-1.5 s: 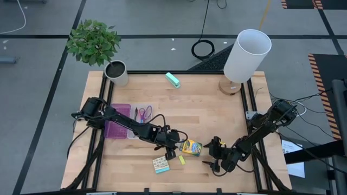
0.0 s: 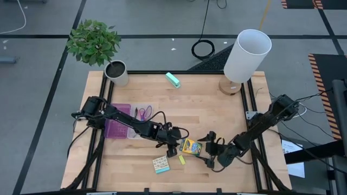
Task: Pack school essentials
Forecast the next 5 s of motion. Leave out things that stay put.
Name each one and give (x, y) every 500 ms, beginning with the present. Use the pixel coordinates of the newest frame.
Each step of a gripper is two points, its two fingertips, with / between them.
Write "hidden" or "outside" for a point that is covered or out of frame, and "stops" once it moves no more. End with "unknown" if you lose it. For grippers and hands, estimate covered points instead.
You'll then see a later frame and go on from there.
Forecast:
yellow crayon box: (191, 147) (191, 147) (191, 147) (191, 147) (191, 147) (192, 148) (194, 147) (196, 142) (195, 139) (195, 145) (194, 154)
robot's left gripper: (179, 140)/(179, 145) (178, 140)/(179, 145) (179, 140)/(179, 145) (178, 140)/(179, 145) (178, 140)/(179, 145) (181, 142)/(181, 147) (182, 147)/(181, 157) (183, 147)/(182, 158) (190, 139)/(188, 147) (189, 141)/(186, 149) (192, 152)/(190, 160)
robot's right gripper: (195, 156)/(197, 141) (193, 155)/(196, 140) (193, 156)/(196, 142) (194, 155)/(196, 143) (194, 155)/(196, 143) (194, 156)/(196, 144) (198, 157)/(199, 144) (198, 150)/(200, 138) (197, 148)/(199, 137) (199, 154)/(199, 142) (201, 163)/(195, 149)

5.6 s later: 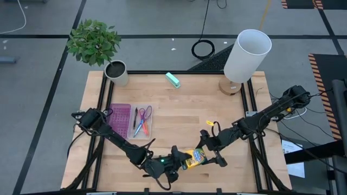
yellow crayon box: (194, 158) (194, 158) (194, 159) (192, 155) (188, 141) (176, 122) (160, 118) (147, 118) (142, 116) (143, 114) (144, 113)
robot's left gripper: (192, 158)/(190, 161) (191, 158)/(191, 161) (191, 159)/(190, 161) (189, 156)/(189, 158) (185, 143)/(185, 145) (175, 121)/(175, 124) (156, 115)/(156, 118) (145, 119)/(145, 122) (139, 117)/(139, 120) (141, 114)/(142, 117) (142, 112)/(143, 116)
robot's right gripper: (202, 164)/(195, 151) (202, 164)/(195, 151) (202, 166)/(194, 150) (205, 158)/(198, 141) (213, 157)/(207, 140) (217, 163)/(210, 146) stops

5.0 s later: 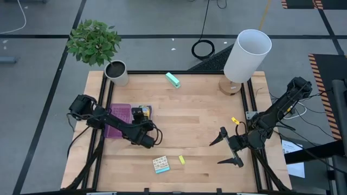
robot's left gripper: (142, 112)/(143, 116) (142, 113)/(142, 121) (141, 115)/(142, 123) (141, 115)/(141, 122) (140, 112)/(143, 120) (153, 132)/(154, 137) (161, 157)/(161, 162) (157, 159)/(158, 164) (153, 162)/(154, 167) (155, 167)/(154, 174) (156, 168)/(153, 177)
robot's right gripper: (217, 163)/(210, 146) (217, 163)/(210, 146) (217, 163)/(210, 146) (218, 164)/(210, 147) (218, 164)/(210, 147) (215, 160)/(209, 143) (204, 160)/(201, 143) (185, 169)/(181, 156) (173, 175)/(169, 166) (172, 170)/(168, 162) (173, 170)/(170, 161)

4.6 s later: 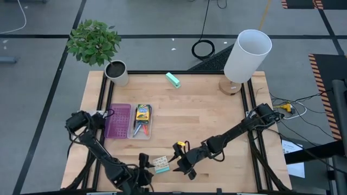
teal and white sticky note pack: (161, 165) (161, 165) (161, 165) (162, 164) (162, 163) (162, 162) (163, 161) (163, 161) (163, 161) (165, 161) (168, 155)
robot's left gripper: (155, 167)/(154, 175) (156, 168)/(153, 177) (159, 169)/(157, 177) (158, 168)/(157, 174) (158, 171)/(157, 172) (158, 171)/(158, 171) (158, 171)/(158, 172) (158, 167)/(158, 173) (164, 157)/(165, 162) (162, 160)/(162, 161) (167, 155)/(167, 156)
robot's right gripper: (172, 170)/(168, 162) (173, 170)/(170, 161) (174, 169)/(170, 161) (173, 169)/(170, 160) (173, 169)/(170, 160) (173, 169)/(170, 160) (175, 166)/(172, 159) (175, 162)/(172, 154) (175, 161)/(171, 154) (175, 162)/(170, 157) (178, 157)/(173, 152)

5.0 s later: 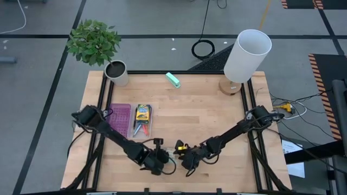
teal and white sticky note pack: (168, 155) (169, 155) (170, 155) (170, 155) (170, 155) (170, 155) (170, 155) (170, 154) (170, 154) (170, 153) (171, 148)
robot's left gripper: (167, 155)/(167, 156) (167, 153)/(167, 154) (165, 151)/(165, 151) (167, 150)/(167, 151) (167, 150)/(167, 151) (166, 150)/(167, 151) (167, 150)/(167, 151) (167, 150)/(167, 151) (167, 150)/(167, 151) (168, 147)/(168, 148) (170, 146)/(172, 156)
robot's right gripper: (178, 157)/(173, 152) (178, 153)/(173, 149) (177, 156)/(172, 152) (177, 156)/(172, 153) (176, 155)/(173, 152) (176, 154)/(173, 153) (175, 154)/(173, 153) (174, 154)/(172, 153) (174, 153)/(173, 153) (173, 153)/(173, 152) (174, 149)/(174, 149)

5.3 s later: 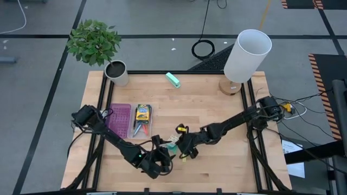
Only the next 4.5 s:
teal and white sticky note pack: (173, 144) (174, 144) (174, 144) (174, 145) (175, 146) (175, 147) (174, 147) (172, 141) (160, 125) (150, 122)
robot's left gripper: (172, 142)/(175, 155) (172, 142)/(174, 150) (172, 143)/(174, 149) (172, 139)/(175, 149) (175, 141)/(176, 149) (173, 144)/(174, 147) (173, 146)/(173, 146) (171, 142)/(171, 142) (158, 126)/(158, 126) (146, 122)/(146, 122)
robot's right gripper: (175, 144)/(175, 143) (177, 143)/(176, 143) (176, 143)/(176, 143) (177, 143)/(176, 143) (176, 143)/(176, 143) (176, 143)/(176, 143) (178, 145)/(176, 141) (196, 141)/(191, 131) (205, 136)/(201, 127) (205, 131)/(203, 123)

